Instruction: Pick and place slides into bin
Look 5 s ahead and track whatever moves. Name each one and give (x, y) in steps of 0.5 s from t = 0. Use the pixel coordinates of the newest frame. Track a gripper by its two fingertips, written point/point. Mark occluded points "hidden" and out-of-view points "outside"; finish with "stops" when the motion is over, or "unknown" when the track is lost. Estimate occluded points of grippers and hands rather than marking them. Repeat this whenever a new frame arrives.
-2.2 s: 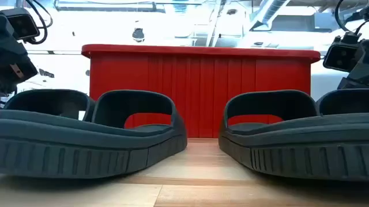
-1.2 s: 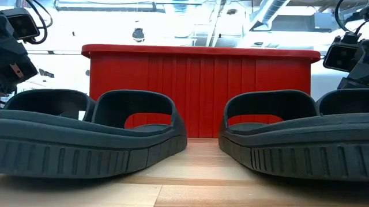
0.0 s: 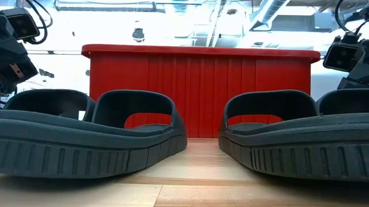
robot's left gripper: (26, 59)/(23, 55) (26, 59)/(23, 55) (29, 59)/(26, 55) (39, 56)/(37, 52) outside outside outside outside outside outside outside

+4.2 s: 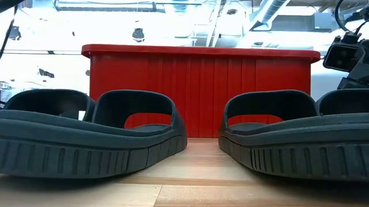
black slide sandal: (39, 122) (40, 122) (42, 122) (42, 121) (42, 120) (40, 119) (29, 115) (12, 98) (48, 40) hidden (170, 1)

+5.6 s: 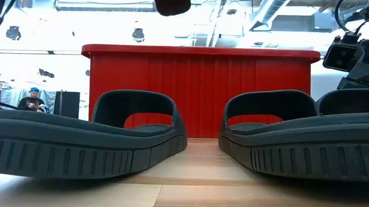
black slide sandal: (172, 3) (176, 8) (176, 26) (174, 55) hidden hidden hidden hidden hidden hidden hidden
robot's left gripper: outside outside (164, 3)/(164, 3) (155, 41)/(155, 41) (150, 68)/(150, 68) (142, 90)/(142, 90) (141, 95)/(141, 95) (143, 95)/(142, 94) (144, 95)/(143, 93) (140, 95)/(138, 93) (140, 91)/(139, 90)

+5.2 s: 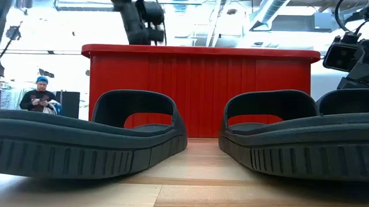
black slide sandal: (93, 138) (93, 138) (93, 138) (93, 138) (93, 138) (93, 138) (93, 138) (93, 138) (93, 138) (93, 138) (91, 147)
robot's left gripper: (149, 73)/(149, 71) outside outside outside outside outside outside (124, 10)/outside (74, 85)/(16, 63) (51, 120)/outside (23, 175)/outside

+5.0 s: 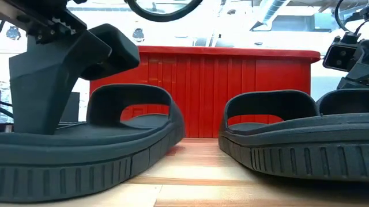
black slide sandal: (91, 147) (91, 147) (91, 147) (91, 146) (90, 146) (87, 147) (77, 122) (92, 76) (126, 28) (148, 16) (157, 11)
robot's left gripper: (23, 175)/outside (43, 204)/outside (60, 197)/outside outside outside outside outside outside outside outside outside

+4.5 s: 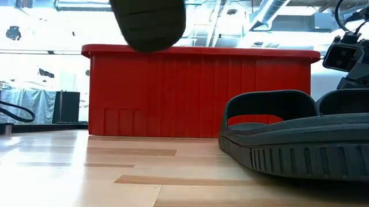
black slide sandal: (148, 16) (157, 11) (167, 7) (175, 6) (179, 21) hidden hidden hidden hidden hidden hidden
robot's left gripper: outside outside outside outside outside (175, 39)/(175, 39) (172, 74)/(171, 74) (168, 90)/(168, 90) (164, 102)/(164, 102) stops

